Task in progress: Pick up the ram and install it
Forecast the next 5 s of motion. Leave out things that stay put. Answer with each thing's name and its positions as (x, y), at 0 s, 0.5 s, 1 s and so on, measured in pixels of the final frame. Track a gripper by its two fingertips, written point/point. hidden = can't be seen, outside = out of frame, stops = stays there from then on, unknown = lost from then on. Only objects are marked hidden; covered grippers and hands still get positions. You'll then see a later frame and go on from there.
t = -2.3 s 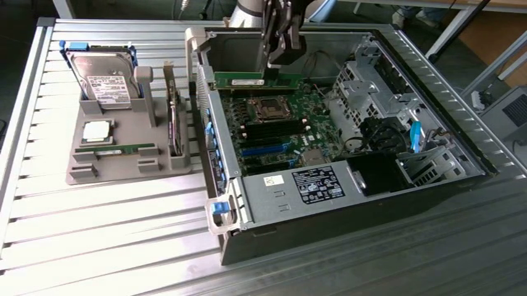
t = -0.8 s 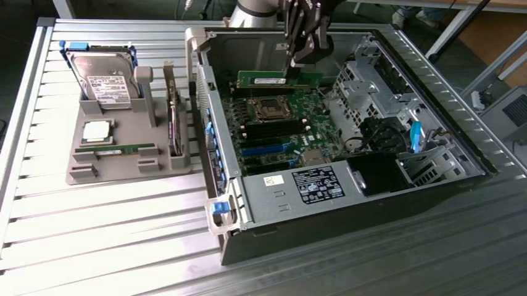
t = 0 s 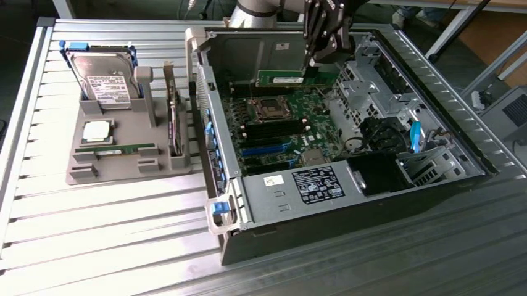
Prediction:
green RAM stick: (297, 79) (302, 79) (306, 79) (310, 78) (315, 78) (322, 78) (329, 77) (336, 77) stops
gripper: (308, 73)/(309, 74) (312, 73)/(312, 74) (316, 73)/(316, 73) (321, 73)/(321, 73) (326, 72)/(326, 73) (332, 72)/(332, 73) (341, 72)/(341, 72) (352, 71)/(352, 71) stops

